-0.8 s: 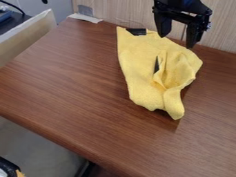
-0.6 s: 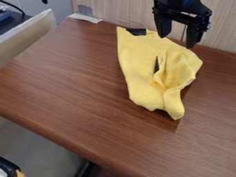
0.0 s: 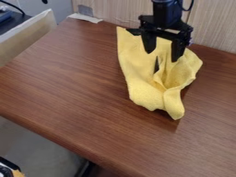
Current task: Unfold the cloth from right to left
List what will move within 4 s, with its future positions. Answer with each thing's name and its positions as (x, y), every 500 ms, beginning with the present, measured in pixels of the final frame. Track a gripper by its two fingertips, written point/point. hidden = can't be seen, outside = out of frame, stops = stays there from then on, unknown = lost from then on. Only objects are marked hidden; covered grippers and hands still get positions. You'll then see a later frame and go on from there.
yellow cloth: (157, 70) (157, 70) (158, 70) (158, 70) (157, 70) (152, 64) (139, 57) (133, 59) (129, 60)
black robot gripper: (149, 53)/(174, 62) (148, 61)/(170, 69) (150, 67)/(165, 73) (154, 69)/(159, 71) (148, 58)/(155, 59) (130, 42)/(137, 42) (91, 38)/(97, 38) (75, 58)/(81, 58) (66, 70)/(72, 69)

